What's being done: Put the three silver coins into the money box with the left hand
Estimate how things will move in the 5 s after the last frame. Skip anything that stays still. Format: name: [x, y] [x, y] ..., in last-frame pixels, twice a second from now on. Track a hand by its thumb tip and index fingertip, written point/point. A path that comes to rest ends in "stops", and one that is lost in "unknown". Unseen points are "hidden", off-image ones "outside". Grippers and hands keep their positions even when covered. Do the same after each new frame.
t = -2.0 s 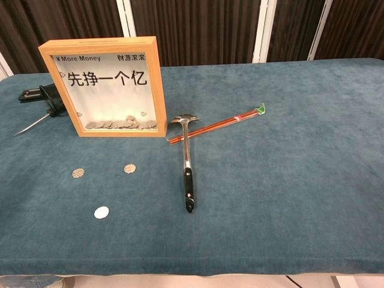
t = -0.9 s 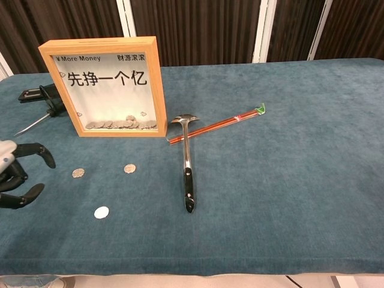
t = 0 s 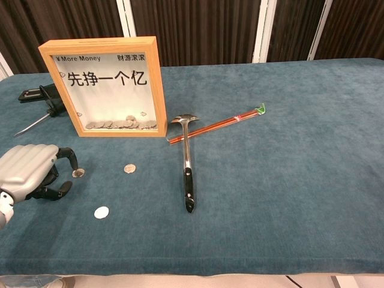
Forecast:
silver coin: [78, 173] [78, 173] [78, 173] [79, 170] [73, 169] [70, 164] [69, 155] [59, 40] [79, 11] [95, 29] [98, 34]
left robot hand: [70, 183]/[76, 169] [73, 179]/[77, 170] [77, 178]/[83, 172] [79, 176]/[83, 172] [74, 173]/[77, 170] [72, 168]/[73, 164] [70, 159]/[72, 154] [61, 44]/[62, 37] [81, 14]/[80, 8] [97, 31]/[97, 23] [100, 35]/[100, 28]

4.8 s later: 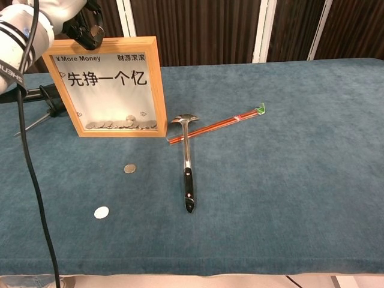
silver coin: [97, 33] [98, 35] [98, 35] [97, 40] [118, 86] [134, 123] stops
left robot hand: [100, 34]/[100, 28] [100, 35]/[101, 29] [100, 35]/[101, 29] [98, 37]/[100, 31] [89, 91]/[101, 72] [74, 171]/[92, 143] [85, 213]/[99, 188] [90, 225]/[102, 203] [94, 227]/[105, 208] [96, 225]/[105, 209] [96, 222]/[104, 209]

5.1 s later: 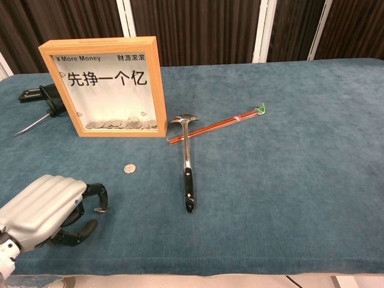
silver coin: [101, 210] [94, 215] [94, 209] [90, 179] [70, 62] [98, 1] [105, 28] [103, 36] [100, 38] [125, 88] [143, 120]
left robot hand: [95, 221]/[104, 209] [96, 218]/[99, 212] [95, 212]/[97, 207] [90, 182]/[92, 177] [68, 66]/[72, 59] [100, 1]/[99, 0] [106, 28]/[106, 21] [105, 35]/[105, 28] [102, 37]/[107, 27] [106, 41]/[113, 27] [112, 113]/[119, 99]

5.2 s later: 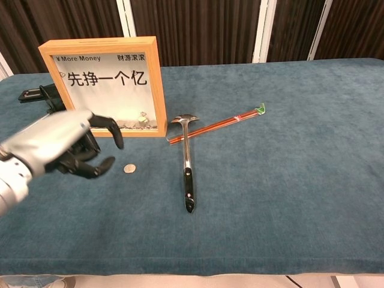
silver coin: [130, 169] [130, 169] [130, 169] [130, 169] [130, 169] [130, 168] [127, 166] [125, 166] [124, 167] [124, 163] [121, 136]
left robot hand: [113, 159]/[121, 147] [133, 175]/[139, 164] [133, 174]/[139, 163] [126, 175]/[133, 167] [126, 175]/[133, 167] [126, 175]/[133, 167] [126, 172]/[130, 165] [127, 168]/[128, 163] [124, 169]/[126, 165] [123, 164]/[125, 160] [119, 137]/[121, 132]

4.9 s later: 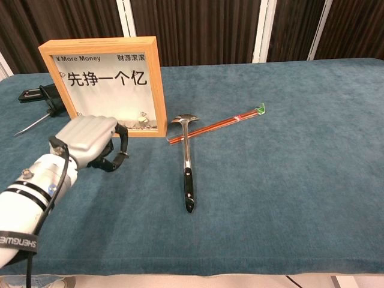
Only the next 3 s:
silver coin: [122, 155] [113, 59] [112, 13] [108, 32] [105, 39] [136, 124] [136, 124]
left robot hand: [121, 157]/[124, 152] [110, 59]/[113, 53] [112, 11]/[111, 5] [108, 30]/[107, 23] [106, 36]/[104, 30] [100, 26]/[102, 0] outside

